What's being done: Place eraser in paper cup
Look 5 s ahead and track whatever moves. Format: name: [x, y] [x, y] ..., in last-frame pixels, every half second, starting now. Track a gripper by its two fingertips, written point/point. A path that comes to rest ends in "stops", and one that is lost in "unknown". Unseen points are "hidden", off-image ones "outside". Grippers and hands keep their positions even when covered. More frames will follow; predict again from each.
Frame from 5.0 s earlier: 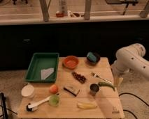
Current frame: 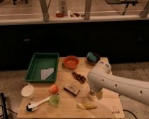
robot's right gripper: [99, 99]/[88, 84] [97, 99]/[86, 84] [95, 99]/[84, 84] [94, 99]/[82, 84] [93, 99]/[81, 85] [91, 99]/[79, 86] [90, 99]/[77, 87] [89, 99]/[75, 88] [88, 99]/[73, 89] [83, 98]/[70, 88] [79, 99]/[69, 85]

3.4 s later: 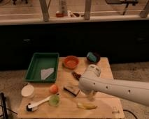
whiteboard eraser: [72, 90] [72, 90] [72, 90] [72, 90] [72, 90] [72, 90] [72, 90] [72, 90] [72, 90] [71, 89] [71, 87]
robot's right gripper: [89, 99]/[75, 88] [88, 99]/[73, 88] [85, 99]/[71, 88] [80, 99]/[69, 85] [76, 101]/[70, 85] [74, 102]/[72, 85] [73, 101]/[71, 84] [71, 99]/[69, 83] [70, 99]/[69, 84] [70, 95]/[69, 88] [70, 89]/[70, 88]

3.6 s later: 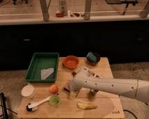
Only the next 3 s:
whiteboard eraser: [72, 90] [72, 90] [71, 88] [71, 87] [70, 85] [70, 83] [69, 82]
robot's right gripper: [71, 99]/[69, 83] [70, 99]/[69, 85] [70, 94]/[69, 89] [70, 89]/[70, 88] [69, 87]/[69, 86] [68, 85]/[67, 84] [66, 83]/[66, 82]

